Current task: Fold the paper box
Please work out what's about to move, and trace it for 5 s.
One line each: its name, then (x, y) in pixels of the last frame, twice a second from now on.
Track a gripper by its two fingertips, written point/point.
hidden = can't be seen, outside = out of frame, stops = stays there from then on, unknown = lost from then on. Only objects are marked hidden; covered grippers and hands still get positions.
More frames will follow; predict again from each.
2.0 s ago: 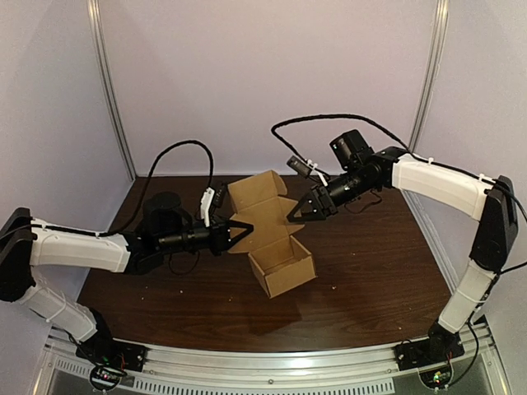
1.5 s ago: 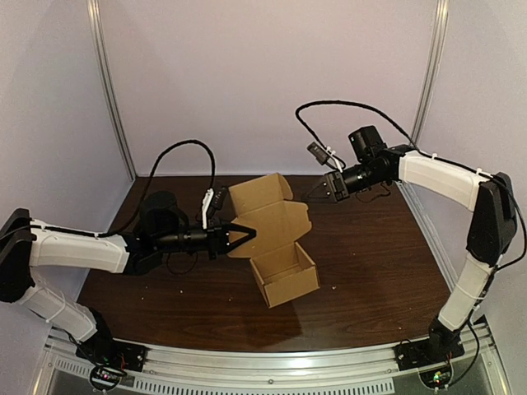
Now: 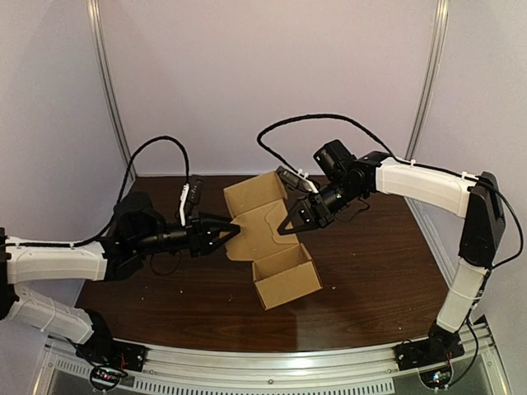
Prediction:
brown cardboard box: (271, 240) (271, 231) (271, 229) (271, 232) (270, 234) (271, 233) (271, 231) (272, 230) (271, 232) (269, 239) (264, 262)
left gripper: (240, 229)/(236, 221) (228, 248)/(223, 241) (230, 241)/(226, 233) (243, 238)/(239, 230) (252, 238)/(247, 231) (255, 236)/(249, 230) (256, 233)/(250, 228) (256, 229)/(251, 226) (255, 223)/(251, 220) (254, 223)/(251, 222) (254, 247)/(250, 245)
right gripper: (278, 232)/(282, 228) (280, 223)/(283, 221) (280, 221)/(282, 219) (277, 224)/(280, 221) (277, 226)/(280, 223) (276, 225)/(279, 222) (273, 223)/(277, 220) (272, 222)/(275, 218) (272, 223)/(276, 220) (279, 226)/(282, 221) (308, 233)/(307, 220)

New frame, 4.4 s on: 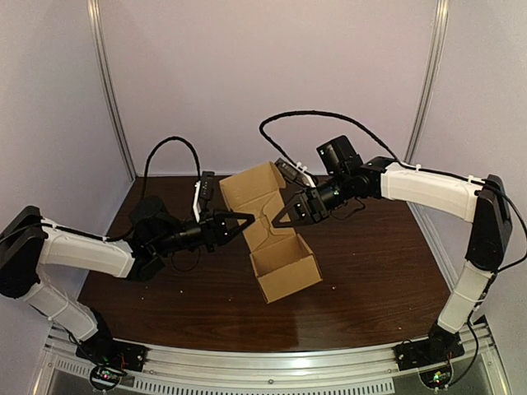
brown cardboard box: (270, 233) (265, 257) (267, 273) (272, 277) (269, 280) (274, 286) (270, 299) (265, 313) (261, 320) stops
left gripper: (254, 217)/(251, 216) (254, 241)/(251, 240) (259, 256)/(255, 255) (263, 262)/(259, 261) (256, 273)/(251, 265) (237, 278)/(229, 262) (224, 270)/(215, 258) (212, 262)/(202, 255) (202, 260)/(193, 254) (218, 275)/(210, 269) (243, 296)/(236, 290)
right gripper: (273, 225)/(276, 221) (302, 232)/(301, 220) (302, 235)/(300, 219) (290, 235)/(289, 226) (287, 246)/(287, 242) (291, 264)/(292, 259) (288, 287)/(289, 282) (284, 311)/(286, 306) (284, 344)/(286, 339) (286, 355)/(287, 349) (289, 354)/(288, 347)

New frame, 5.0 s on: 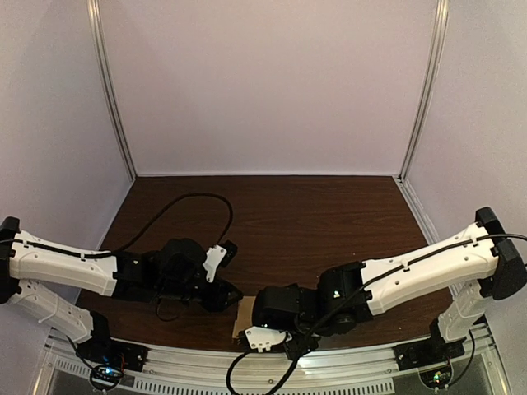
brown cardboard box: (263, 320) (262, 319) (260, 317) (257, 314) (252, 308) (250, 309) (252, 314) (252, 316) (251, 316) (250, 313) (248, 311)
left gripper: (243, 295)/(236, 290) (245, 296)/(237, 299) (248, 297)/(238, 308) (247, 295)/(235, 314) (240, 289)/(226, 311) (238, 297)/(216, 319) (241, 306)/(213, 330) (242, 308)/(212, 334) (238, 305)/(210, 333) (210, 289)/(188, 306) (182, 273)/(166, 279)
right gripper: (289, 355)/(288, 349) (291, 336)/(289, 329) (293, 317)/(291, 309) (288, 304)/(286, 297) (272, 304)/(270, 299) (273, 304)/(271, 298) (276, 305)/(274, 300) (274, 311)/(271, 306) (270, 317)/(267, 313) (269, 295)/(267, 291) (269, 272)/(267, 269)

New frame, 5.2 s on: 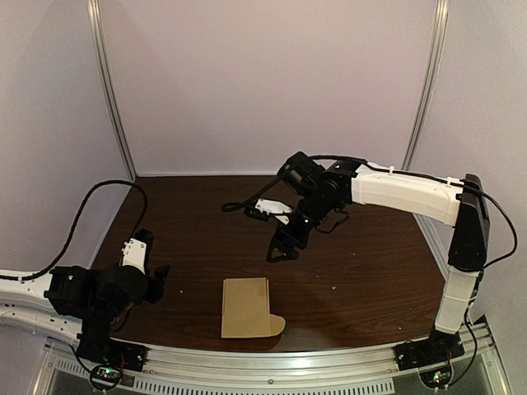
brown cardboard box: (248, 309) (248, 309) (248, 309) (245, 295) (240, 302) (240, 302) (240, 302) (244, 286) (235, 294) (229, 303) (230, 297)
left gripper: (169, 266)/(156, 267) (161, 260)/(150, 263) (175, 267)/(163, 270) (186, 273)/(173, 275) (199, 280)/(186, 280) (205, 285)/(193, 285) (197, 277)/(183, 277) (193, 277)/(181, 277) (196, 290)/(187, 293) (189, 286)/(176, 283) (183, 285)/(167, 279)
right gripper: (268, 262)/(267, 258) (255, 283)/(252, 280) (247, 285)/(245, 282) (253, 272)/(252, 269) (265, 261)/(263, 258) (263, 255)/(261, 252) (252, 280)/(250, 276) (258, 273)/(256, 270) stops

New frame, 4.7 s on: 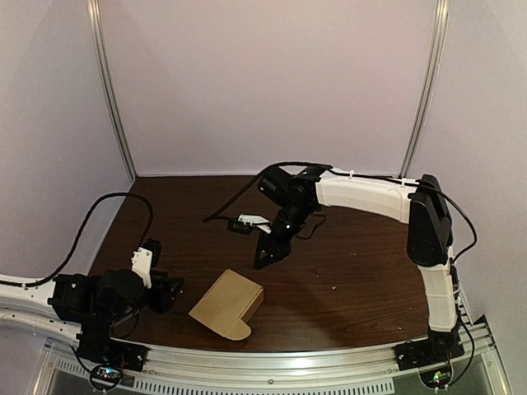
brown cardboard box: (228, 304) (231, 293) (234, 288) (236, 290) (238, 293) (239, 294) (239, 294) (240, 292) (252, 280) (272, 270) (276, 270)
left gripper: (184, 280)/(168, 273) (182, 288)/(167, 282) (189, 293)/(175, 290) (210, 292)/(197, 296) (230, 291)/(219, 302) (224, 289)/(212, 299) (195, 286)/(182, 289) (177, 291)/(164, 289) (197, 307)/(187, 303) (228, 302)/(220, 298) (246, 283)/(238, 282)
right gripper: (256, 269)/(254, 266) (263, 274)/(260, 271) (266, 276)/(264, 273) (265, 274)/(263, 271) (264, 272)/(262, 268) (261, 273)/(259, 270) (258, 277)/(255, 274) (255, 282)/(253, 278) (265, 274)/(262, 271) (284, 262)/(281, 260) (294, 246)/(291, 243)

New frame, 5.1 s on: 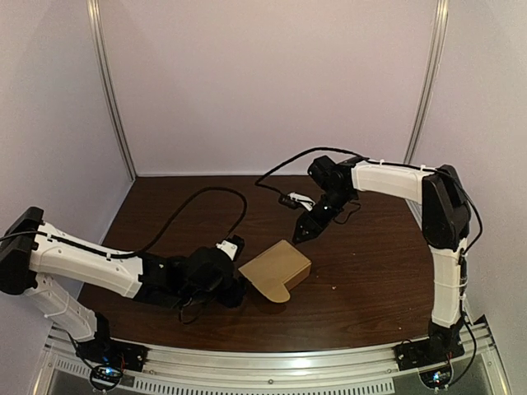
brown cardboard box: (276, 270) (276, 270) (295, 250) (297, 247) (295, 249) (295, 249) (295, 249) (295, 249) (295, 252) (292, 257) (288, 258)
left gripper: (248, 281)/(240, 280) (247, 285)/(240, 282) (244, 291)/(235, 287) (260, 283)/(251, 280) (266, 247)/(258, 243) (274, 223)/(266, 217) (286, 220)/(279, 216) (289, 217)/(283, 215) (287, 219)/(283, 217) (280, 223)/(276, 222) (277, 225)/(272, 225)
right gripper: (295, 244)/(292, 241) (296, 253)/(293, 250) (312, 251)/(310, 247) (315, 250)/(312, 246) (324, 228)/(322, 225) (336, 218)/(334, 215) (342, 236)/(342, 229) (344, 251)/(344, 238) (331, 260)/(331, 245) (320, 259)/(320, 246) (315, 259)/(315, 246)

